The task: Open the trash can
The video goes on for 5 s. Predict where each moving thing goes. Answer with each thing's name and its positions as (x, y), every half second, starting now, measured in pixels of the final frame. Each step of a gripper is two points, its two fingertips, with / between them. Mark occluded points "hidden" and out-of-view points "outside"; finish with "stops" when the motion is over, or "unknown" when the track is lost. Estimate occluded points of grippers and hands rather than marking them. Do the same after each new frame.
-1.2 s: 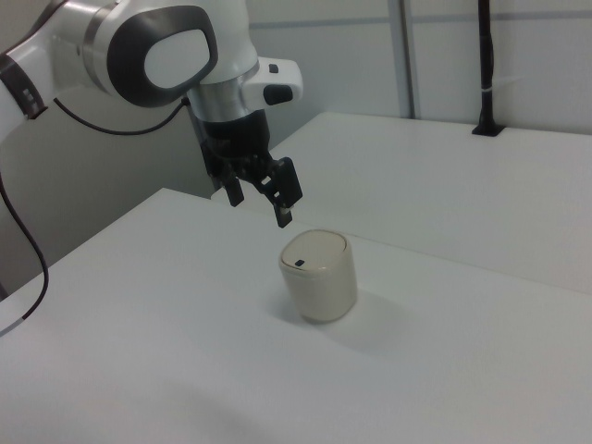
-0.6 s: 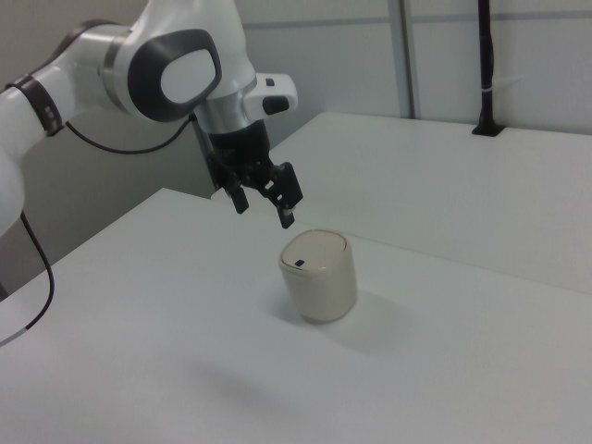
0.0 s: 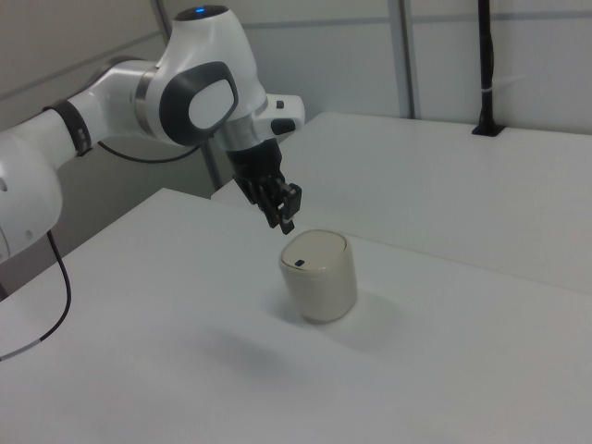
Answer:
cream trash can lid: (314, 250) (314, 250) (313, 250) (313, 250) (316, 240) (322, 220) stops
gripper: (290, 231)/(277, 225) (292, 243)/(292, 243) (302, 263)/(302, 263) (315, 261)/(315, 261) (311, 248)/(308, 248) (303, 220)/(284, 212) (292, 214)/(258, 203) (287, 222)/(249, 213) (291, 225)/(250, 216) (297, 231)/(256, 222) (301, 243)/(259, 232)

